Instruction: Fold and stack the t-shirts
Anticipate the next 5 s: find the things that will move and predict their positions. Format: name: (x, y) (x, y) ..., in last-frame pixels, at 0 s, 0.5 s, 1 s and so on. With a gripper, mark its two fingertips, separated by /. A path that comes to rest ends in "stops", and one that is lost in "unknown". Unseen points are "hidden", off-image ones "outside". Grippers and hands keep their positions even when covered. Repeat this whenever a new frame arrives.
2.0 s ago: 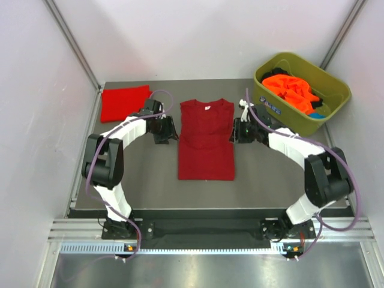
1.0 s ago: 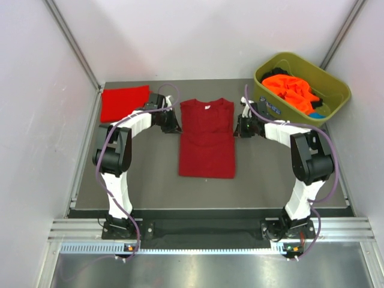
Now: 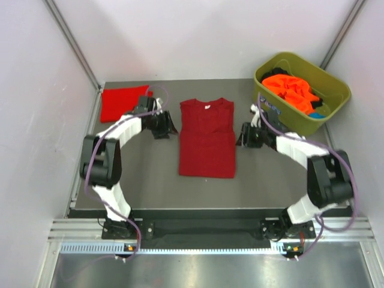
dark red t-shirt: (207, 139) (207, 139) (207, 139) (208, 140) (208, 140) (208, 141) (210, 141) (210, 134) (209, 129) (209, 123) (209, 122)
robot's left gripper: (171, 138)/(178, 134) (173, 173)/(181, 169) (178, 172)/(179, 171) (176, 173)/(178, 172) (178, 176)/(185, 173) (184, 177)/(184, 177) (182, 177)/(182, 177) (183, 144)/(183, 144) (184, 107)/(184, 107) (186, 103)/(186, 103) (178, 100)/(181, 97)
robot's right gripper: (236, 145)/(243, 145) (230, 174)/(237, 175) (231, 177)/(232, 177) (234, 177)/(234, 177) (232, 177)/(237, 177) (236, 176)/(236, 176) (239, 178)/(239, 178) (240, 153)/(240, 153) (238, 110)/(238, 110) (232, 104)/(233, 104) (231, 106)/(231, 106)

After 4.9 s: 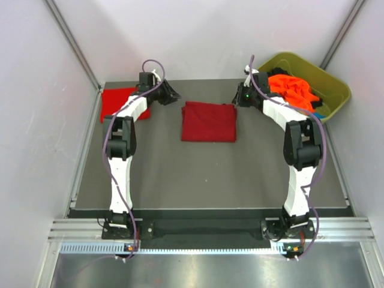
dark red t-shirt: (209, 122) (209, 122) (209, 122) (209, 122) (209, 123) (205, 133) (202, 139) stops
robot's left gripper: (178, 99)/(181, 97) (194, 102)/(196, 100) (187, 103)/(189, 100) (178, 121)/(183, 118) (185, 137)/(187, 135) (182, 146)/(182, 146) (168, 144)/(173, 142) (186, 124)/(190, 122) (186, 122)/(190, 120) (184, 121)/(189, 119) (184, 119)/(189, 116)
robot's right gripper: (232, 103)/(234, 103) (226, 128)/(226, 128) (225, 129)/(230, 130) (230, 134)/(234, 134) (230, 139)/(234, 139) (233, 150)/(233, 150) (233, 153)/(238, 154) (224, 124)/(233, 124) (229, 120)/(229, 120) (228, 119)/(232, 120) (220, 112)/(222, 113)

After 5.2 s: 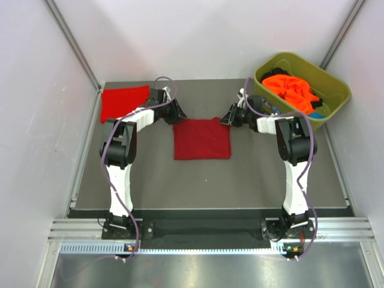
dark red t-shirt: (202, 139) (202, 139) (202, 139) (202, 139) (202, 139) (203, 139) (199, 138) (185, 132) (163, 120) (143, 106) (127, 104)
robot's left gripper: (181, 120)/(186, 118) (175, 119)/(181, 116) (168, 132)/(175, 128) (169, 144)/(178, 140) (172, 136)/(181, 132) (176, 133)/(182, 131) (178, 133)/(178, 133) (163, 121)/(163, 121) (143, 101)/(143, 101) (127, 87)/(127, 87) (102, 92)/(102, 92)
robot's right gripper: (220, 122)/(221, 122) (220, 118)/(222, 119) (195, 139)/(197, 139) (196, 156)/(197, 156) (196, 144)/(198, 144) (197, 140)/(199, 140) (202, 136)/(204, 136) (204, 136)/(206, 135) (208, 133)/(211, 133) (210, 131)/(213, 131) (211, 131)/(214, 131)

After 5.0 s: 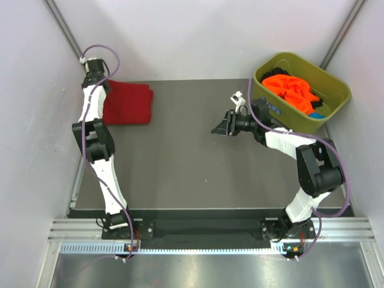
robot's left gripper: (101, 94)/(101, 94) (104, 99)/(104, 99) (103, 95)/(103, 95) (102, 96)/(113, 90) (145, 90)/(158, 93) (136, 106)/(150, 112) (133, 104)/(144, 109) (132, 100)/(137, 102) (130, 96)/(136, 99) (140, 100)/(150, 102) (143, 105)/(152, 105)

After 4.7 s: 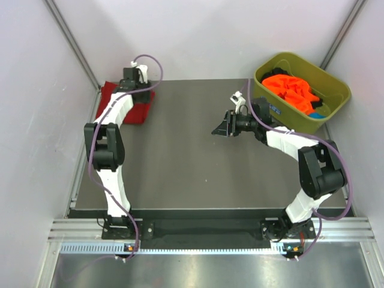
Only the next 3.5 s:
robot's left gripper: (139, 99)/(148, 100) (144, 102)/(153, 102) (123, 90)/(124, 90) (113, 96)/(114, 96) (115, 101)/(119, 99) (155, 104)/(163, 104) (168, 131)/(182, 134) (168, 131)/(182, 134)
robot's right gripper: (212, 132)/(216, 131) (212, 131)/(216, 130) (211, 128)/(216, 128) (211, 128)/(216, 127) (212, 131)/(224, 130) (226, 129)/(241, 126) (238, 134)/(255, 133) (241, 134)/(258, 133)

